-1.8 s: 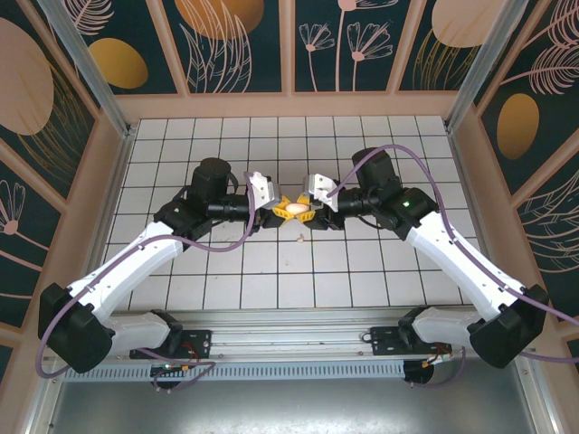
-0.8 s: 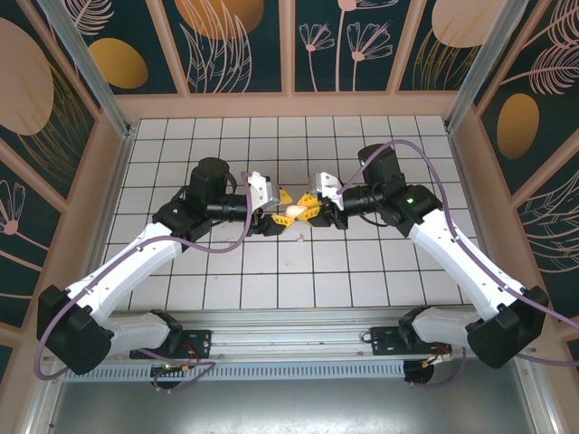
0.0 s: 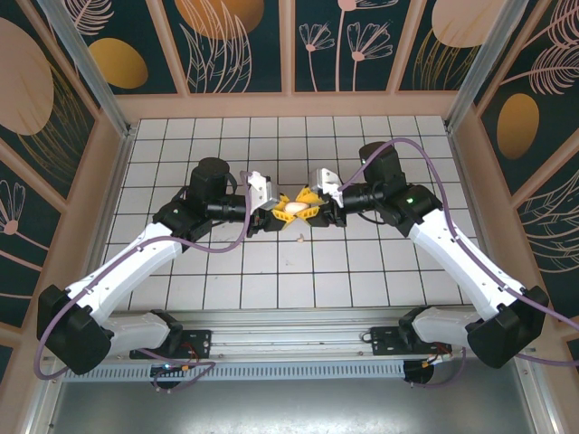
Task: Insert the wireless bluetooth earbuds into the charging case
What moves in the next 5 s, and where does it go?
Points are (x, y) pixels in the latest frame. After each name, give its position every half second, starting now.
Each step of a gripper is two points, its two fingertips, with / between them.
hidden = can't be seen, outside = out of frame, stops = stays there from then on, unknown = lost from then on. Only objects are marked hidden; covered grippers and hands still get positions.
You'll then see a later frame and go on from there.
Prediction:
pink charging case: (296, 208) (296, 203) (297, 211) (294, 216) (292, 217) (291, 213) (291, 210) (291, 210) (291, 211) (291, 210) (282, 215)
robot's left gripper: (294, 208)/(294, 216) (292, 206)/(293, 214) (292, 213)/(293, 219) (290, 218)/(291, 223) (291, 218)/(292, 224) (291, 216)/(292, 221) (290, 214)/(291, 220) (290, 217)/(291, 222) (290, 217)/(290, 222) (290, 216)/(290, 222) (284, 222)/(285, 226)
robot's right gripper: (298, 215)/(298, 202) (302, 202)/(304, 188) (307, 193)/(310, 179) (309, 199)/(314, 183) (296, 216)/(300, 196) (294, 218)/(297, 197) (295, 212)/(299, 192) (297, 205)/(301, 186) (298, 202)/(303, 185) (299, 203)/(302, 184) (307, 190)/(315, 180)

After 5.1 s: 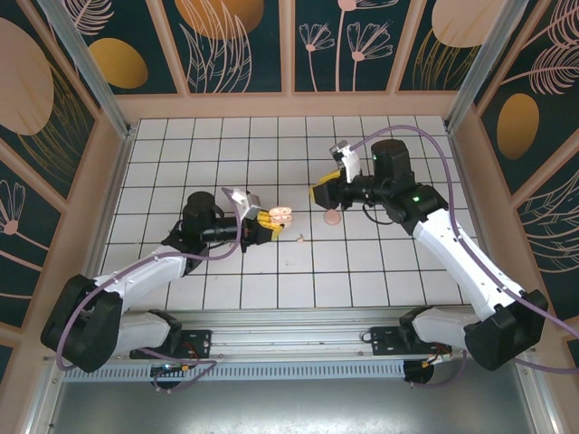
pink charging case: (280, 216) (259, 209) (247, 202) stops
robot's left gripper: (280, 222)/(281, 227) (255, 214)/(257, 217) (248, 209)/(251, 211) stops
robot's right gripper: (310, 190)/(320, 182) (302, 208)/(313, 202) (306, 232)/(306, 215) (308, 251)/(302, 236) (301, 247)/(295, 233) (303, 246)/(299, 235) (305, 248)/(303, 239) (306, 246)/(306, 236) (308, 240)/(306, 227) (305, 251)/(301, 241) (305, 251)/(302, 244)

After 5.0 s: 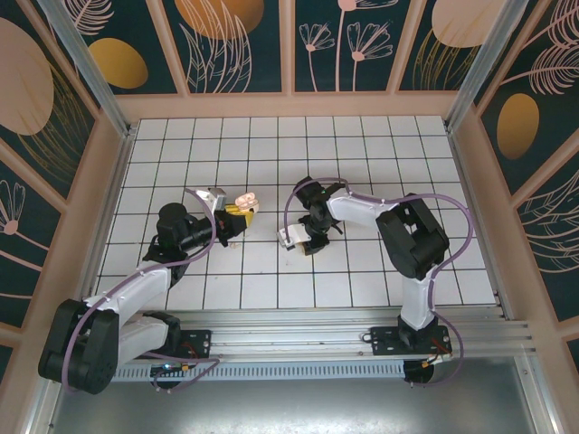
pink charging case: (246, 203) (246, 204) (253, 202) (278, 202) (289, 198) (288, 197) stops
robot's left gripper: (248, 210)/(250, 213) (247, 211)/(250, 214) (249, 206)/(252, 210) (279, 210)/(281, 214) (290, 206)/(292, 210) (291, 205)/(293, 209) (291, 203)/(293, 207) stops
robot's right gripper: (305, 251)/(302, 244) (301, 246)/(300, 242) (298, 225)/(299, 221) (311, 203)/(313, 199) (303, 198)/(305, 193) (295, 195)/(296, 191) (294, 194)/(295, 190) (297, 189)/(298, 185) (299, 190)/(301, 186) (299, 192)/(301, 188) (298, 197)/(302, 188)

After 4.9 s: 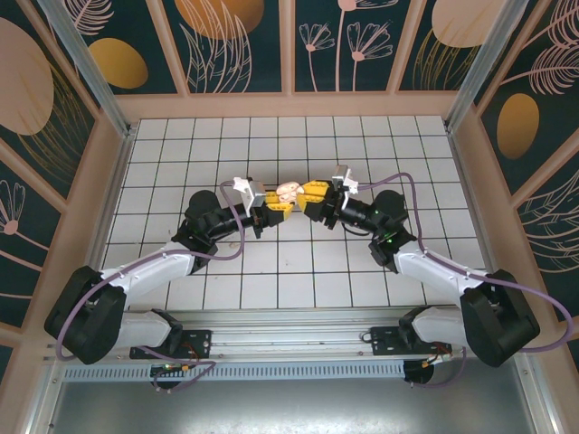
robot's right gripper: (298, 196)/(302, 188) (299, 199)/(305, 185) (312, 188)/(317, 179) (310, 173)/(316, 171) (304, 181)/(307, 182) (303, 184)/(304, 184) (301, 187)/(302, 187) (301, 188)/(302, 188) (301, 188)/(303, 189) (301, 192)/(304, 193) (300, 194)/(301, 195)

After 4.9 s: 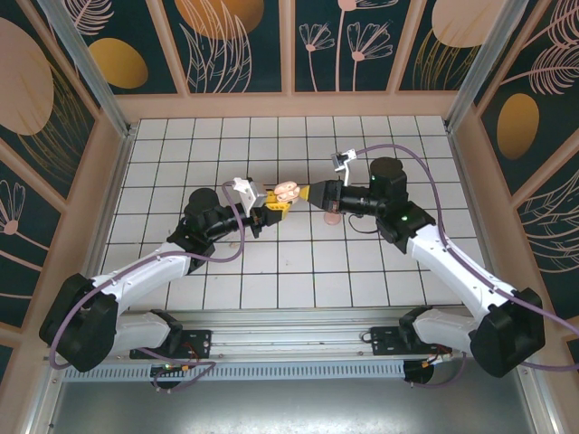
robot's right gripper: (300, 194)/(302, 194) (295, 199)/(297, 199) (307, 195)/(311, 192) (312, 201)/(316, 191) (305, 199)/(308, 190) (301, 199)/(303, 192) (296, 203)/(297, 198) (305, 201)/(308, 191) (303, 201)/(306, 190) (302, 201)/(304, 194) (297, 201)/(299, 194)

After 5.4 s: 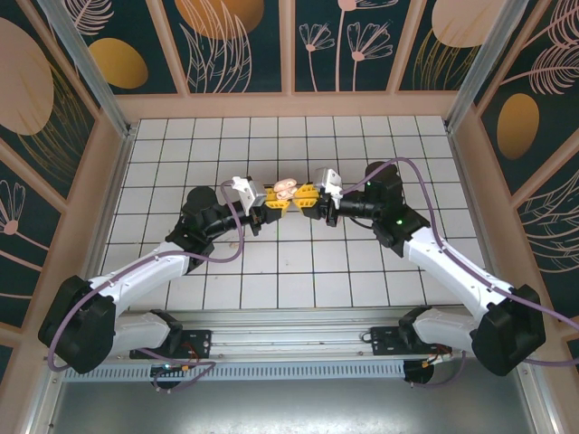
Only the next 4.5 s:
pink charging case: (286, 189) (286, 190) (270, 178) (233, 167) (204, 175) (199, 181) (198, 181) (197, 181) (198, 181) (202, 180)
pink earbud: (292, 191) (291, 192) (275, 179) (238, 168) (208, 174) (203, 180) (202, 180) (200, 180) (201, 180) (206, 179)
robot's left gripper: (286, 196)/(288, 201) (286, 196)/(289, 201) (277, 188)/(280, 193) (233, 173)/(237, 174) (208, 182)/(212, 181) (203, 188)/(206, 187) (201, 187)/(205, 186) (201, 187)/(204, 186) (201, 187)/(205, 186) (205, 187)/(209, 187)
robot's right gripper: (294, 202)/(295, 195) (291, 206)/(293, 198) (297, 202)/(300, 193) (268, 235)/(270, 225) (246, 248)/(245, 237) (237, 253)/(234, 242) (231, 253)/(229, 243) (234, 252)/(233, 244) (241, 251)/(240, 245) (271, 251)/(274, 247)

